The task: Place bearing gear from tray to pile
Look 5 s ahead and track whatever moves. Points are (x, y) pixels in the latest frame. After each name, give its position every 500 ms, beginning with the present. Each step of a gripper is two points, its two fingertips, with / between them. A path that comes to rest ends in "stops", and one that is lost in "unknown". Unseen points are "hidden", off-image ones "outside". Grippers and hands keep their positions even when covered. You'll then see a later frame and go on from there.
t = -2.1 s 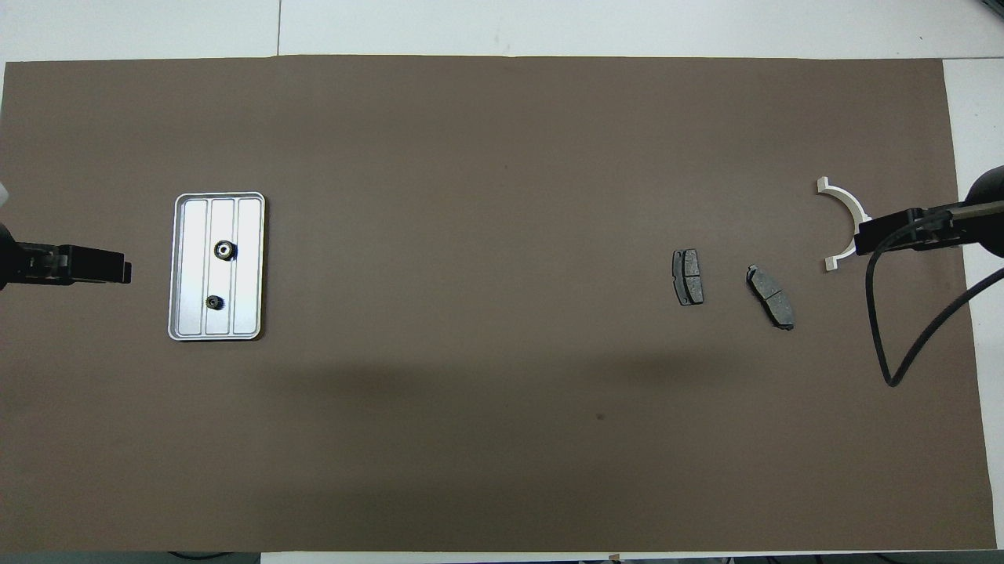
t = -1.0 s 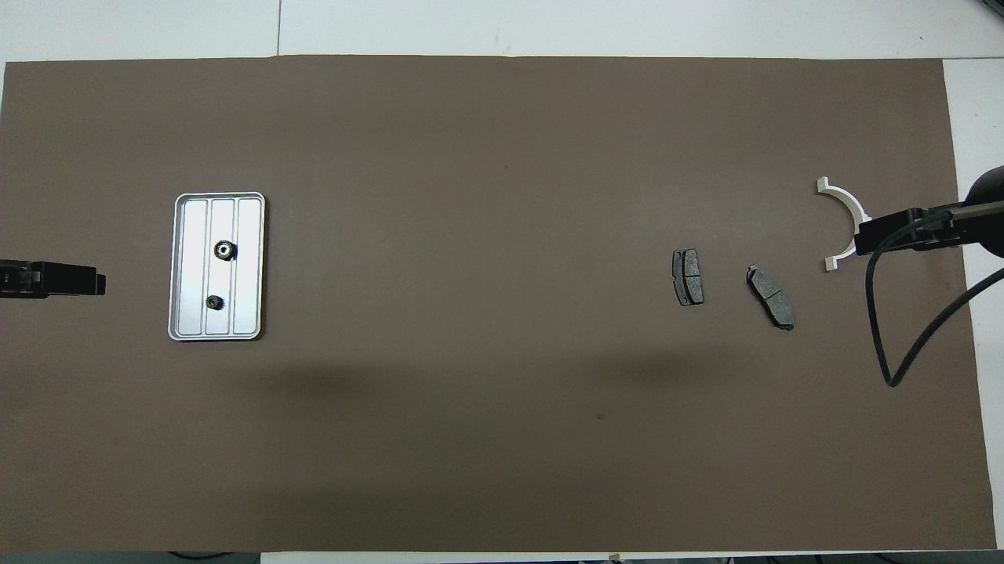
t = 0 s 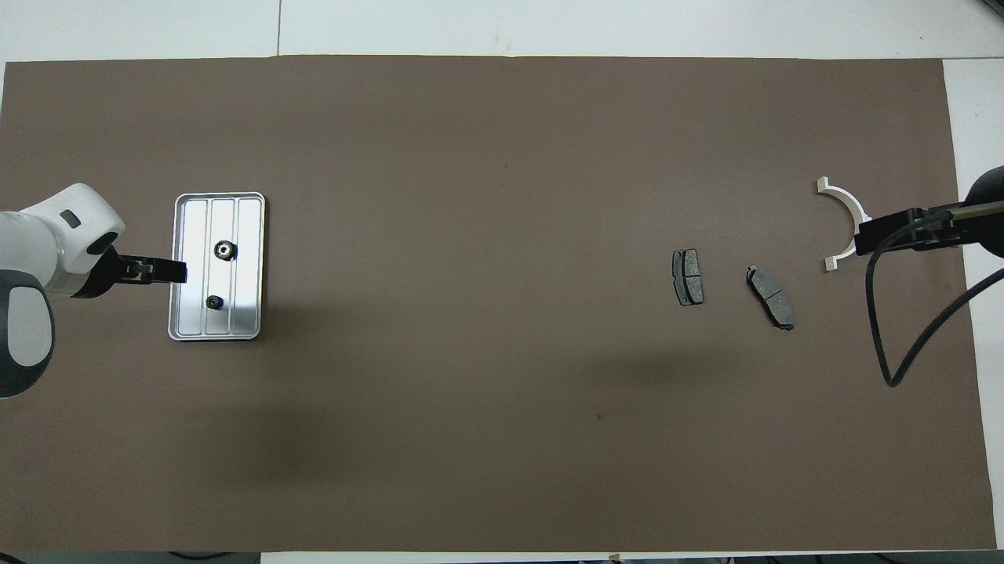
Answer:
small black bearing gear: (215, 302) (215, 302) (215, 302) (215, 302) (215, 302) (215, 302) (215, 302) (215, 302) (215, 301) (212, 288) (207, 269)
robot's left gripper: (177, 272)/(114, 272) (208, 291)/(150, 289) (225, 297)/(170, 294) (231, 299)/(175, 296) (232, 301)/(177, 298) (233, 304)/(179, 301) (235, 305)/(182, 303) (242, 305)/(193, 302) (233, 301)/(209, 300) (221, 289)/(207, 288) (247, 266)/(232, 266)
robot's right gripper: (951, 235)/(863, 243) (952, 235)/(865, 243) (954, 235)/(866, 243) (954, 235)/(866, 243) (933, 242)/(849, 249) (883, 243)/(809, 249) (823, 242)/(757, 243) (803, 241)/(737, 241) (813, 238)/(748, 236) stops

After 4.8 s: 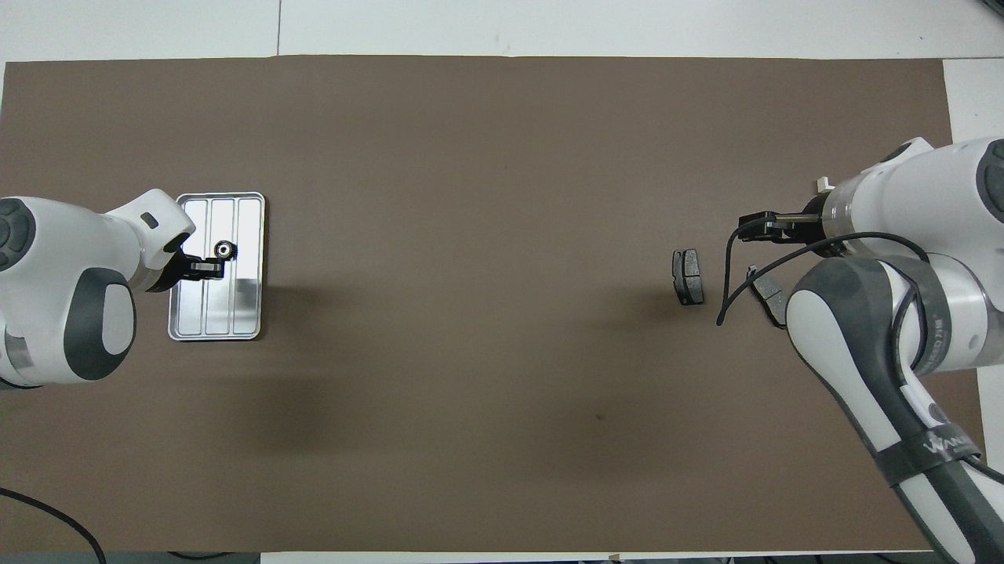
small black bearing gear: (207, 269) hidden hidden hidden hidden hidden (463, 282) stops
robot's left gripper: (215, 270)/(201, 270) (315, 265)/(300, 267) (408, 264)/(393, 268) (453, 256)/(440, 260) (464, 260)/(451, 264) (471, 277)/(458, 281) (481, 271)/(443, 283) (393, 212)/(331, 225) (231, 189)/(162, 194) (161, 196)/(93, 197) (201, 219)/(141, 219)
robot's right gripper: (813, 237)/(748, 233) (804, 245)/(740, 241) (789, 245)/(725, 244) (801, 245)/(737, 242) (814, 244)/(750, 240) (816, 245)/(752, 240) (815, 245)/(751, 240) (815, 245)/(751, 240) (781, 250)/(717, 241) (690, 268)/(629, 248) (614, 270)/(554, 247)

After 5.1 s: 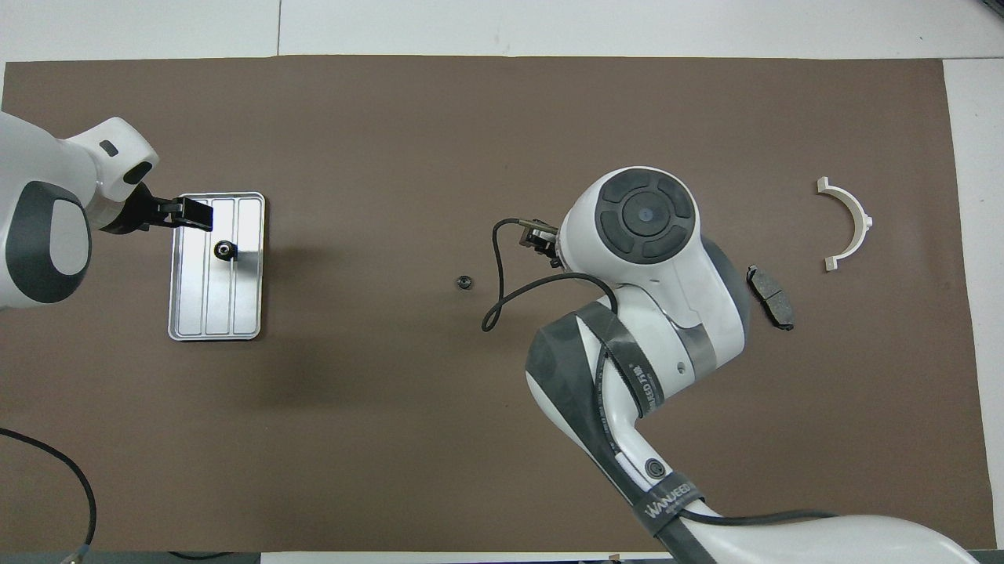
larger black bearing gear with silver centre: (224, 249) (224, 249) (224, 249) (224, 249) (224, 249) (224, 249) (224, 249) (220, 246) (209, 237) hidden hidden
robot's left gripper: (205, 222)/(145, 222) (228, 239)/(172, 238) (244, 246)/(189, 244) (243, 249)/(188, 247) (245, 251)/(190, 250) (246, 252)/(193, 251) (236, 253)/(213, 252) (230, 250)/(210, 250) (205, 230)/(183, 230) (271, 219)/(250, 221) (393, 237)/(371, 242)
robot's right gripper: (606, 270)/(545, 247) (555, 266)/(498, 237) (495, 280)/(445, 254) (481, 279)/(432, 254) (485, 291)/(440, 269) (482, 291)/(446, 273) (469, 283)/(457, 277) (475, 278)/(463, 272) (534, 250)/(519, 245) (686, 212)/(668, 211) (814, 184)/(796, 187)

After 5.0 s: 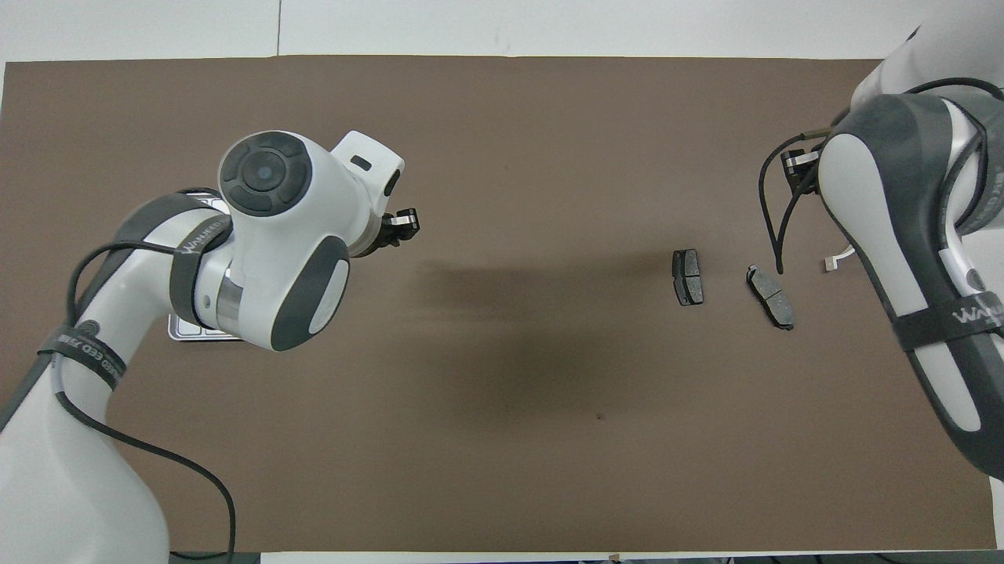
robot's left gripper: (392, 237)/(370, 242) (462, 266)/(442, 271) (469, 272)/(450, 278) (471, 276)/(447, 283) (441, 232)/(385, 247) (254, 210)/(190, 213) (176, 228)/(113, 226) (185, 231)/(123, 229) (192, 228)/(130, 225) stops
robot's right gripper: (814, 185)/(796, 187) (821, 196)/(805, 197) (801, 205)/(787, 205) (792, 210)/(778, 209) (789, 209)/(776, 208) (804, 208)/(760, 206) (815, 201)/(754, 202) (759, 233)/(689, 224) (606, 296)/(542, 268) (549, 318)/(489, 291) (506, 314)/(454, 288)

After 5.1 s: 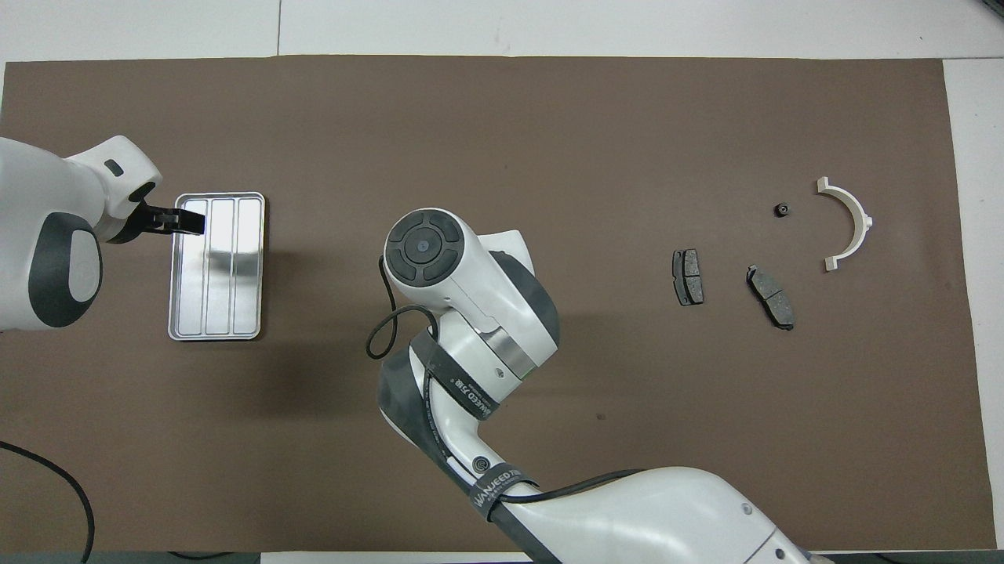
robot's left gripper: (192, 225)/(130, 223) (196, 225)/(134, 222) (195, 225)/(133, 222) (196, 226)/(134, 223) (196, 226)/(135, 223) (199, 225)/(138, 223) (198, 222)/(135, 220) (139, 229)/(62, 230) (111, 307)/(24, 305) stops
robot's right gripper: (501, 313)/(449, 287) (484, 289)/(435, 262) (483, 281)/(435, 255) (486, 286)/(440, 262) (488, 289)/(445, 266) (475, 292)/(443, 274) (468, 287)/(451, 277) (494, 271)/(476, 261) (598, 235)/(573, 228) (715, 199)/(689, 198) (762, 196)/(739, 196)

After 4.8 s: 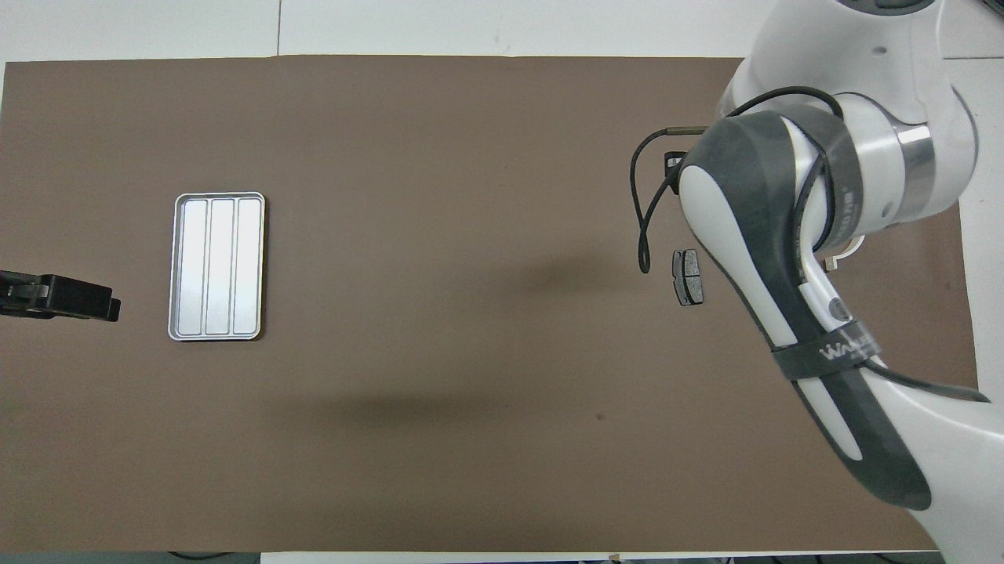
robot's right gripper: (759, 189)/(735, 189) (753, 203)/(731, 204) (743, 206)/(722, 206) (738, 206)/(718, 206) (742, 206)/(713, 206) (764, 203)/(709, 202) (802, 197)/(740, 201) (875, 205)/(800, 211) (933, 245)/(847, 253) (947, 273)/(859, 281) (962, 271)/(871, 281)

